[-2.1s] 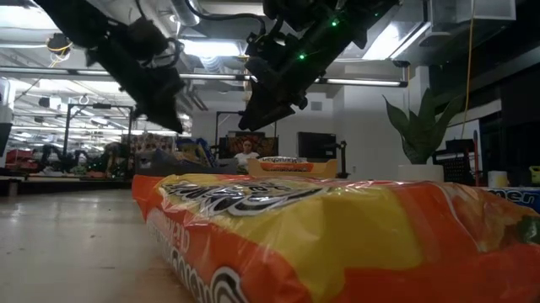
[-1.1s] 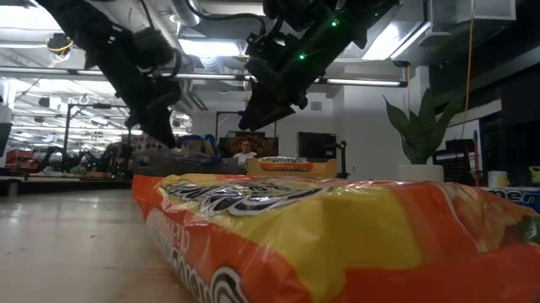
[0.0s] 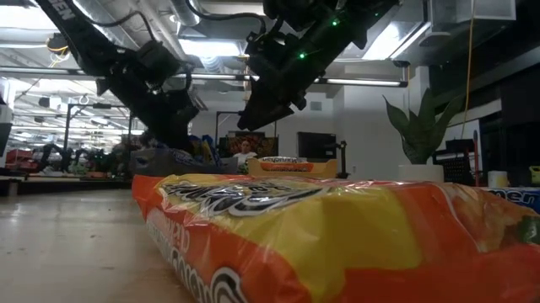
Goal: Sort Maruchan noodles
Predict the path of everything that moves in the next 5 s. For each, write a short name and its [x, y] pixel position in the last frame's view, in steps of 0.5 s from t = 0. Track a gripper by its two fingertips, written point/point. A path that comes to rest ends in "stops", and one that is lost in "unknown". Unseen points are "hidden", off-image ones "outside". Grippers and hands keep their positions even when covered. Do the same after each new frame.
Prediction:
robot's left gripper: [196, 156]/[196, 156] [201, 52]/[201, 52] [188, 8]/outside [201, 81]/[198, 60] [196, 141]/[197, 121] [208, 177]/[217, 163] [222, 174]/[230, 159] [240, 100]/[240, 96] [214, 72]/[214, 72] [208, 104]/[208, 101] [211, 134]/[211, 128]
robot's right gripper: [239, 118]/[248, 120] [312, 127]/[319, 136] [376, 151]/[391, 171] [314, 148]/[343, 165] [306, 181]/[342, 203] [307, 180]/[344, 199] [297, 139]/[328, 160] [316, 157]/[318, 158] [339, 179]/[339, 179] [325, 154]/[325, 154] [327, 182]/[327, 182]

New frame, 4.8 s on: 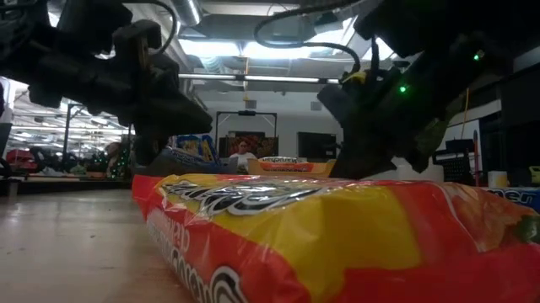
orange Maruchan ramen packet: hidden [289, 187] [282, 182] [283, 182] [283, 184] [279, 177] [274, 179] [271, 178] [277, 164] [285, 144] [290, 119]
robot's left gripper: [210, 129]/[210, 123] [215, 152]/[217, 140] [216, 160]/[224, 134] [234, 184]/[246, 157] [241, 191]/[257, 164] [242, 179]/[256, 146] [238, 194]/[254, 168] [243, 192]/[259, 169] [253, 178]/[261, 164] [276, 143]/[281, 129] [314, 93]/[317, 82]
robot's right gripper: [328, 175]/[328, 175] [327, 182]/[327, 182] [328, 183]/[328, 183] [328, 184]/[328, 184] [324, 181]/[324, 181] [318, 202]/[318, 202] [310, 198]/[310, 198] [307, 197]/[307, 197] [313, 177]/[313, 177] [377, 106]/[377, 106] [391, 105]/[391, 105]

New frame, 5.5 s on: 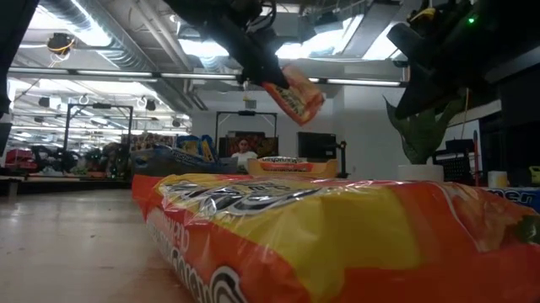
orange Maruchan ramen packet: [344, 246] [344, 246] [344, 246] [344, 246] [344, 246] [344, 246] [344, 246] [344, 246] [344, 246] [316, 221] [269, 185]
orange Maruchan ramen packet: [294, 95] [300, 112] [306, 129] [310, 141] [312, 150] [313, 157] stops
robot's left gripper: [284, 89]/[289, 86] [287, 117]/[294, 113] [294, 128]/[302, 124] [296, 129]/[304, 124] [297, 142]/[305, 138] [305, 138]/[317, 130] [318, 100]/[325, 84] outside outside outside outside
robot's right gripper: [396, 109]/[396, 109] [397, 111]/[397, 111] [400, 114]/[400, 114] [399, 114]/[399, 114] [400, 114]/[400, 114] [399, 114]/[399, 114] [400, 115]/[400, 115] [376, 61]/[376, 61] [330, 77]/[330, 77] [295, 173]/[295, 173] [276, 153]/[276, 153]

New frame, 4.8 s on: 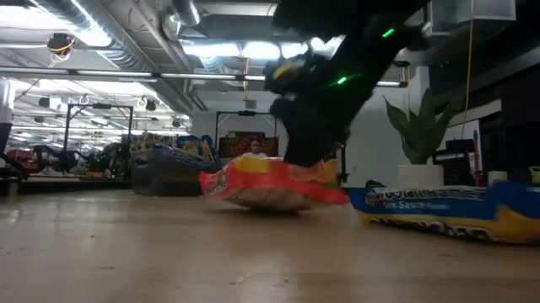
orange Maruchan ramen packet: [273, 183] [263, 188] [254, 193] [256, 193] [265, 190] [263, 191] [262, 191] [262, 191] [259, 188] [259, 179] [264, 132]
robot's left gripper: outside [217, 29]/[224, 2] [222, 68]/[230, 45] [211, 63]/[219, 38] [196, 79]/[206, 57] [176, 142]/[189, 119] [175, 164]/[196, 134] [193, 202]/[219, 169] [231, 207]/[258, 175] [245, 196]/[262, 173] [266, 139]/[274, 122]
robot's right gripper: [280, 173]/[280, 173] [280, 97]/[280, 97] [276, 149]/[276, 149] [287, 184]/[287, 184] [314, 195]/[314, 195] [314, 209]/[314, 209] [315, 211]/[315, 211] [315, 211]/[315, 211] [307, 205]/[307, 205] [306, 198]/[306, 198] [340, 122]/[340, 122]

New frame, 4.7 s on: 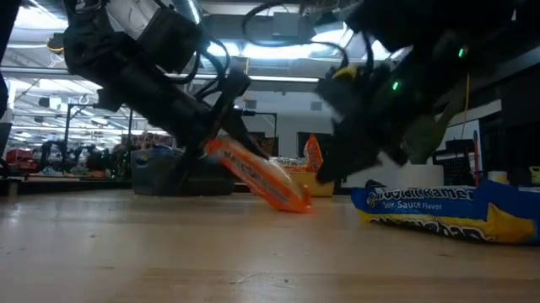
orange Maruchan ramen packet: [260, 175] [267, 103] [263, 104] [273, 136] [277, 138] [281, 141] [284, 142] [288, 144] [290, 148] [292, 152] [292, 154]
orange Maruchan ramen packet: [313, 157] [313, 157] [313, 157] [313, 157] [315, 158] [316, 158] [317, 158] [317, 158] [321, 158] [326, 157] [327, 157]
robot's left gripper: [254, 181]/[267, 162] [264, 114]/[270, 99] [259, 107]/[266, 97] [268, 138]/[275, 129] [274, 140]/[280, 131] [278, 137]/[284, 128] [278, 146]/[286, 137] [279, 145]/[289, 134] [276, 146]/[288, 133] [271, 146]/[282, 132] [258, 123]/[267, 108]
robot's right gripper: [315, 176]/[315, 176] [349, 111]/[349, 111] [354, 116]/[354, 116] [356, 118]/[356, 118] [358, 119]/[358, 119] [358, 119]/[358, 119] [359, 120]/[359, 120] stops

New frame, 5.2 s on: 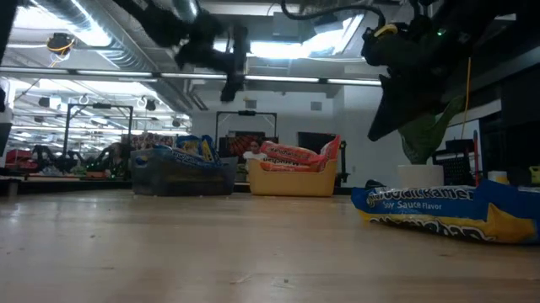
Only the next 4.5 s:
blue soy sauce ramen packet: [452, 213] [452, 213] [448, 184] [418, 184] [390, 206] [389, 208] [389, 208] [386, 207] [381, 201] [370, 201]
robot's left gripper: [266, 86]/[271, 67] outside outside [230, 41]/[237, 2] [255, 105]/[268, 65] [274, 116]/[287, 74] [269, 122]/[282, 78] [258, 169]/[279, 127] [267, 167]/[287, 122] [252, 191]/[276, 150]
robot's right gripper: [369, 129]/[369, 129] [501, 107]/[501, 107] outside [456, 201]/[456, 201] [436, 198]/[436, 198] [430, 159]/[430, 159] [430, 193]/[430, 193] [428, 193]/[428, 193] [426, 215]/[426, 215] [423, 230]/[423, 230]

